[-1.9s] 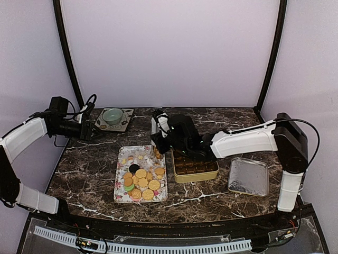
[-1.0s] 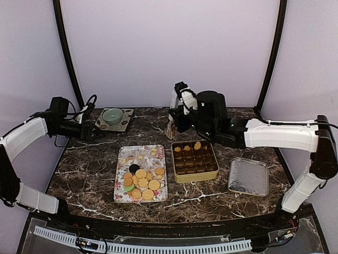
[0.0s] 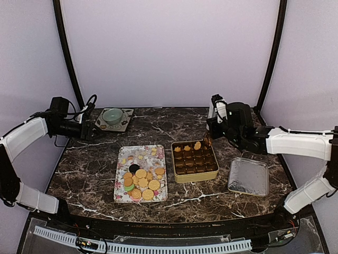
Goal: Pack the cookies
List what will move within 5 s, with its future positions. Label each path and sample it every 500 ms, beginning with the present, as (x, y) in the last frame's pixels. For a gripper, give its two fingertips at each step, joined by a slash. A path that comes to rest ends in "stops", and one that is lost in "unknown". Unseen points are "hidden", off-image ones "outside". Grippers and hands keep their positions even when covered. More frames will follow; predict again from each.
white-handled tongs: (209, 123) (207, 124) (193, 120) (163, 140) (153, 150) (154, 151) (154, 152) (155, 147) (176, 127) (180, 128) (179, 131)
orange scalloped cookie: (160, 171) (160, 171) (160, 171) (160, 171) (160, 171) (160, 171) (161, 171) (162, 166) (177, 148) (181, 151) (178, 156)
robot's right gripper: (208, 120)/(213, 119) (205, 121)/(212, 119) (195, 112)/(202, 110) (155, 137)/(161, 133) (148, 151)/(155, 146) (148, 151)/(156, 145) (150, 150)/(155, 146) (152, 143)/(157, 139) (178, 114)/(184, 112) (178, 125)/(183, 123) (177, 127)/(184, 125)

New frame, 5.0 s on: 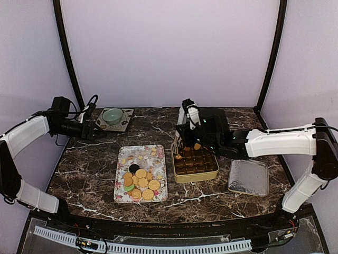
white-handled tongs: (179, 131) (161, 133) (145, 148) (136, 161) (134, 161) (137, 160) (139, 162) (139, 164) (140, 162) (142, 161) (142, 159)
robot's right gripper: (177, 127)/(184, 125) (169, 125)/(175, 122) (137, 154)/(143, 149) (133, 159)/(141, 153) (131, 160)/(139, 153) (134, 159)/(139, 155) (136, 160)/(142, 154) (137, 161)/(144, 155) (137, 160)/(142, 156) stops

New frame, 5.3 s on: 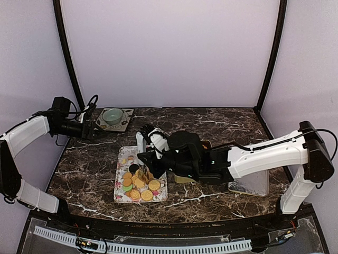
white-handled tongs: (142, 157) (162, 140) (189, 121) (190, 127) (190, 129) (177, 131) (147, 142) (133, 153) (127, 170) (126, 173) (128, 173)
flower-shaped cookie: (139, 183) (159, 165) (184, 144) (188, 150) (188, 154) (188, 156) hidden hidden (188, 156) stops
robot's right gripper: (138, 156)/(143, 152) (157, 130)/(162, 127) (187, 118)/(192, 116) (188, 125)/(192, 122) (187, 126)/(192, 123) (183, 124)/(188, 121) (144, 140)/(149, 136) (129, 153)/(135, 147) (122, 170)/(130, 163) (123, 173)/(131, 165) (125, 174)/(131, 168)

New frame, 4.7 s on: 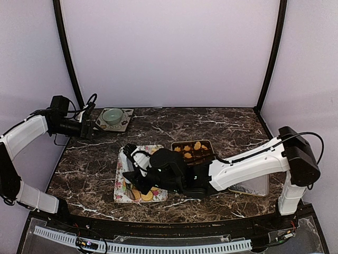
white-handled tongs: (127, 174) (129, 173) (160, 139) (186, 126) (197, 129) (198, 130) (190, 132) (166, 139) (143, 146) (131, 152) (131, 152)
round swirl cookie: (135, 194) (137, 193) (161, 161) (185, 149) (197, 150) (198, 150) (197, 149) hidden hidden hidden hidden
robot's right gripper: (123, 175)/(131, 167) (126, 173)/(132, 167) (152, 129)/(159, 125) (186, 123)/(193, 120) (196, 123)/(203, 120) (196, 124)/(203, 121) (195, 125)/(204, 122) (193, 121)/(202, 117) (143, 140)/(151, 134) (128, 152)/(136, 145) (129, 151)/(137, 145)

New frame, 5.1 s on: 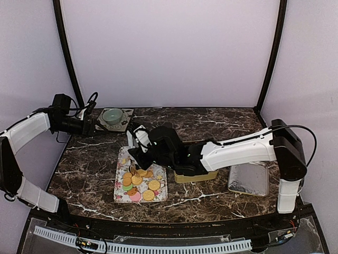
white-handled tongs: (132, 152) (138, 151) (149, 146) (189, 131) (211, 127) (211, 128) (209, 128) (211, 126) (212, 126) (211, 126) (207, 126)
round dotted biscuit: (142, 172) (145, 169) (154, 164) (189, 150) (210, 147) (209, 149) (208, 150) stops
robot's right gripper: (130, 151)/(137, 145) (136, 150)/(142, 145) (141, 140)/(146, 137) (191, 117)/(196, 115) (211, 124)/(216, 123) (209, 125)/(213, 124) (207, 127)/(213, 124) (208, 124)/(215, 121) (210, 123)/(215, 121) (209, 123)/(214, 121) (205, 123)/(209, 121)

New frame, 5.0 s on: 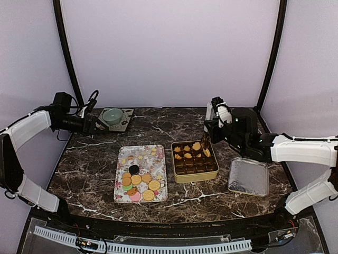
white-handled tongs: (207, 126) (209, 125) (210, 125) (212, 125) (208, 128) (208, 128) (209, 130) (214, 131) (217, 133) (214, 126) (207, 118)
robot's left gripper: (100, 131)/(108, 129) (100, 132)/(108, 129) (100, 132)/(108, 129) (100, 132)/(108, 129) (100, 130)/(108, 127) (100, 130)/(108, 127) (100, 130)/(108, 127) (101, 130)/(108, 127) (101, 130)/(108, 127) (102, 130)/(109, 127) (107, 131)/(112, 128)
robot's right gripper: (205, 123)/(209, 121) (208, 125)/(212, 123) (209, 126)/(214, 124) (210, 121)/(215, 119) (206, 127)/(210, 124) (206, 127)/(210, 124) (207, 128)/(212, 124) (207, 122)/(215, 116) (209, 119)/(213, 117) (206, 114)/(210, 112) (203, 96)/(207, 94)

